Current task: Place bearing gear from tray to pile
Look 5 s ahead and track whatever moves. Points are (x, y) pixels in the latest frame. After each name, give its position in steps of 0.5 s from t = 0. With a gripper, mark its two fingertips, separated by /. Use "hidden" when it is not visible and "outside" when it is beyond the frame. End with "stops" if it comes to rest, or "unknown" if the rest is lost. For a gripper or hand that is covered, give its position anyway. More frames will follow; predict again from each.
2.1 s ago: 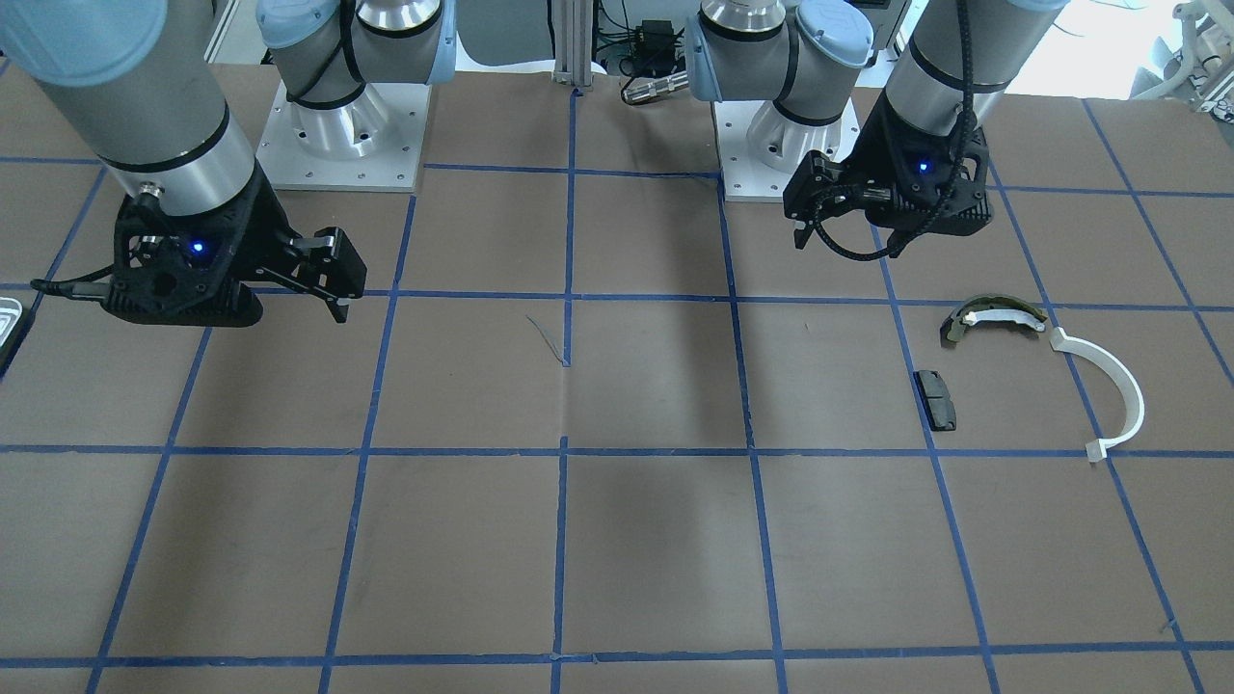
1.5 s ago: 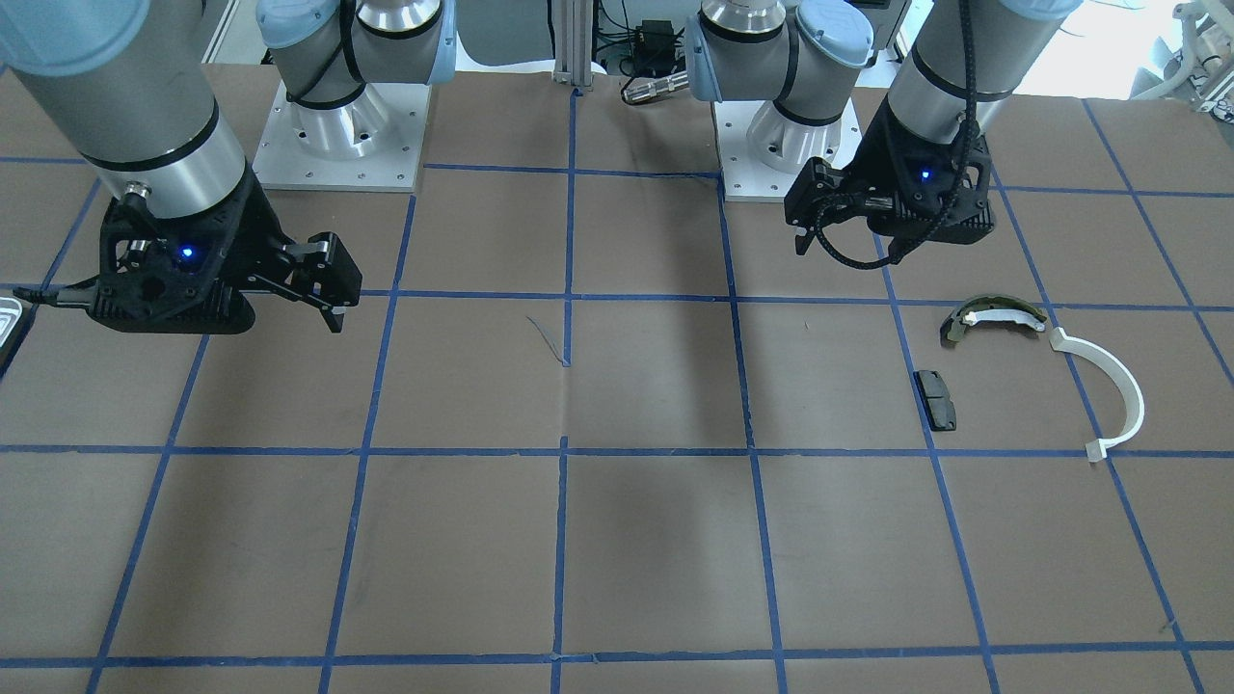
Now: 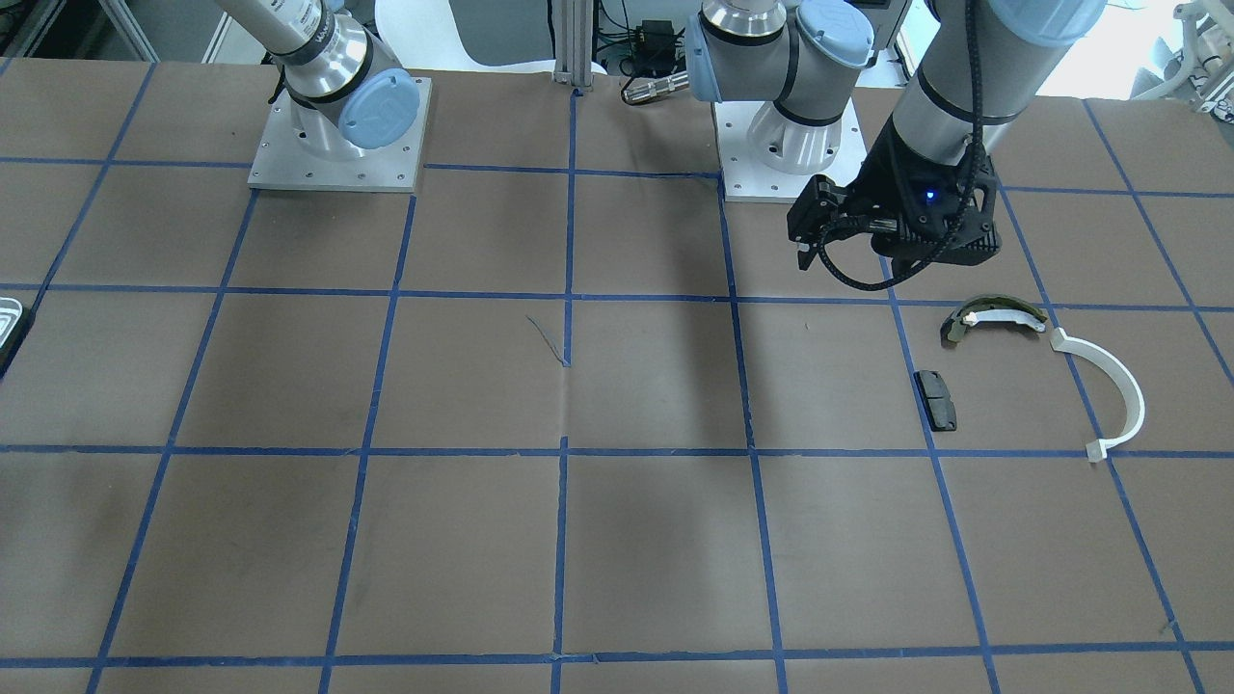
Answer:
robot's right gripper: outside outside outside outside outside outside outside outside (341, 447)/(320, 451) (571, 418)/(552, 420) (620, 397)/(590, 401)

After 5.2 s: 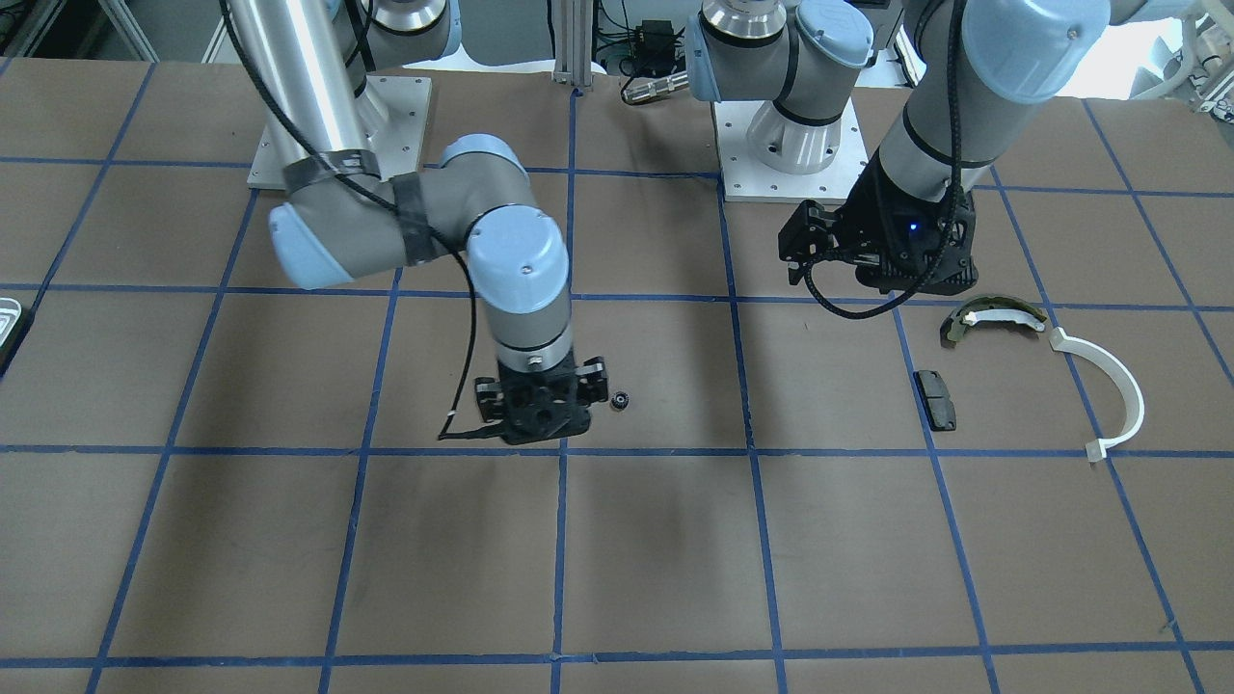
robot's left gripper: (876, 288)/(795, 280) (831, 333)/(753, 325) (731, 374)/(656, 366) (674, 400)/(604, 394) (664, 402)/(599, 396) (656, 397)/(604, 391) (651, 399)/(607, 395) (637, 404)/(621, 402) (685, 428)/(667, 426) (842, 443)/(824, 442) (968, 432)/(949, 430)
robot's right gripper: (581, 414)/(523, 424) (327, 442)/(242, 467) (63, 402)/outside outside outside outside outside outside outside outside outside

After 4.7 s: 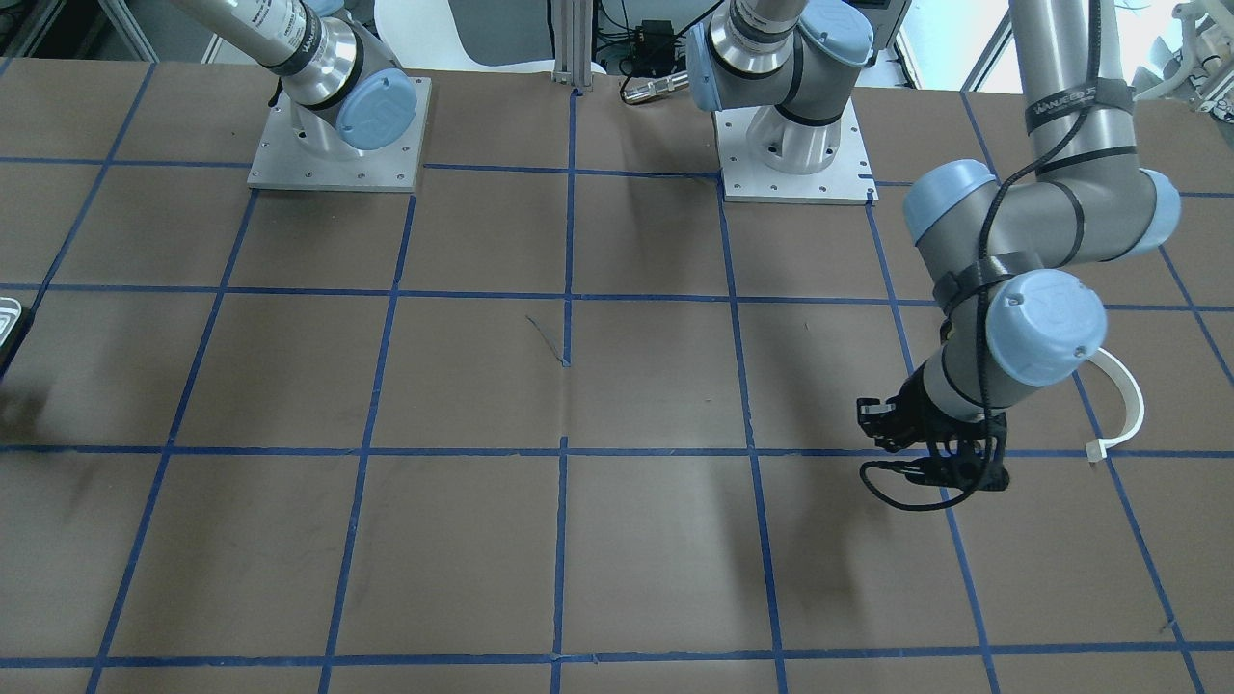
robot's left gripper: (895, 441)/(876, 439) (1004, 423)/(985, 420) (1022, 400)/(1006, 398) (1008, 391)/(990, 389) (1030, 394)/(980, 388) (1039, 416)/(966, 409) (917, 421)/(842, 417) (761, 402)/(687, 399) (685, 396)/(615, 393) (650, 392)/(585, 388) (645, 381)/(585, 378)
robot's right gripper: outside outside (175, 446)/(154, 458) (472, 404)/(453, 410) (600, 372)/(583, 373) (588, 389)/(537, 391) (453, 369)/(363, 368) (349, 314)/(252, 311) (336, 297)/(235, 295) (315, 273)/(209, 273) (330, 258)/(224, 264)

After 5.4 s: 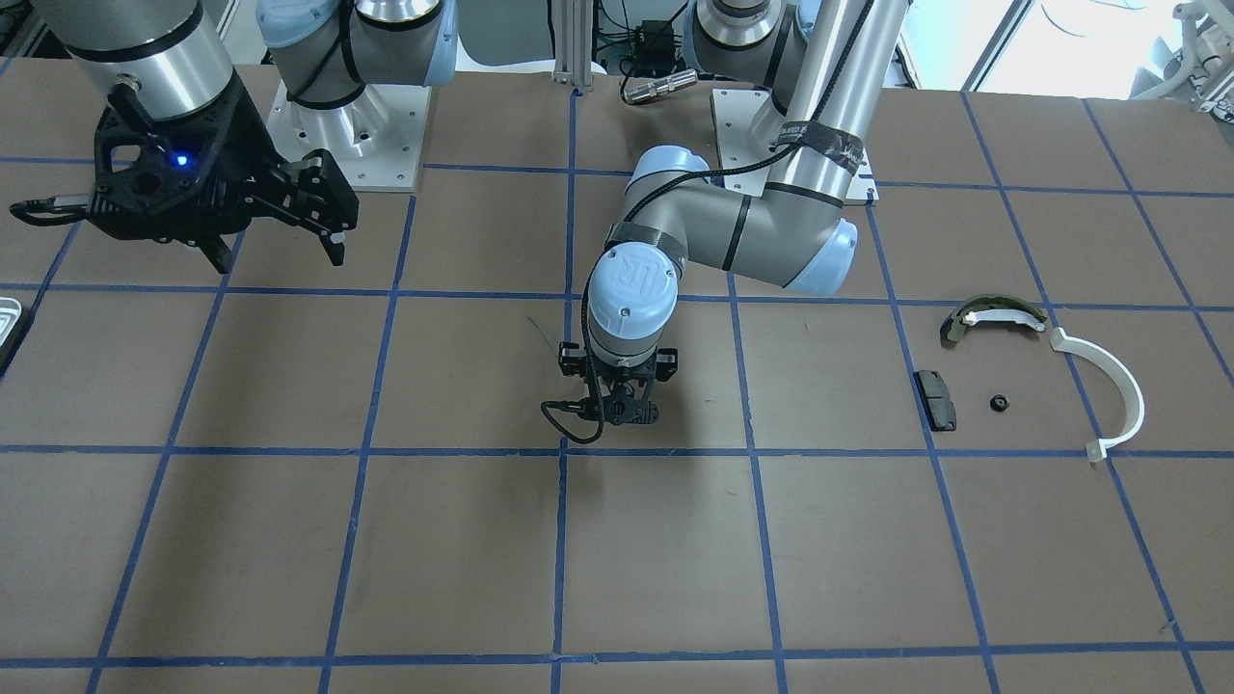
robot's left gripper: (639, 380)/(589, 377) (629, 378)/(596, 376) (624, 384)/(608, 383) (706, 417)/(689, 415) (897, 437)/(878, 435) (1031, 418)/(1012, 415) (1061, 405)/(1043, 403) (1051, 403)/(1036, 401) (1041, 405)/(1026, 404) stops

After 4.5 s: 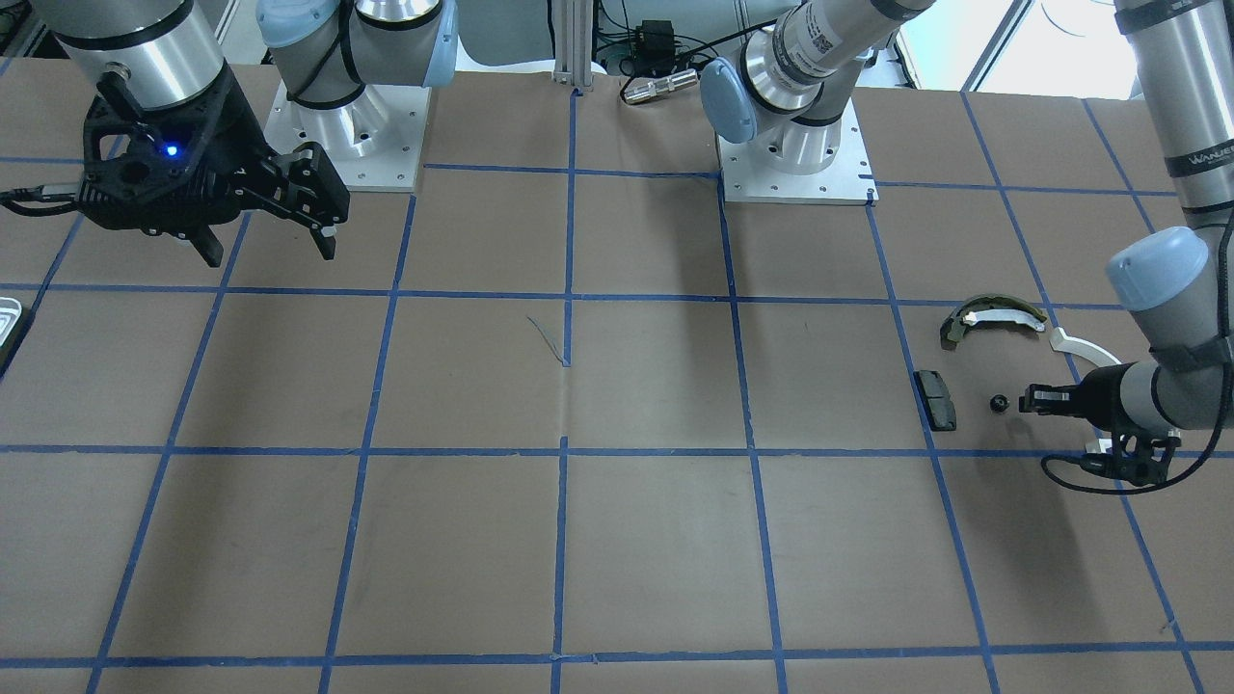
robot's left gripper: (1036, 407)/(1020, 405) (1035, 403)/(1020, 401) (1032, 403)/(1017, 401) (1050, 412)/(1013, 408) (1084, 414)/(1028, 412) (1086, 387)/(1001, 384) (972, 320)/(874, 314) (890, 280)/(795, 270) (874, 253)/(783, 245) (851, 239)/(765, 228) (857, 235)/(770, 223)

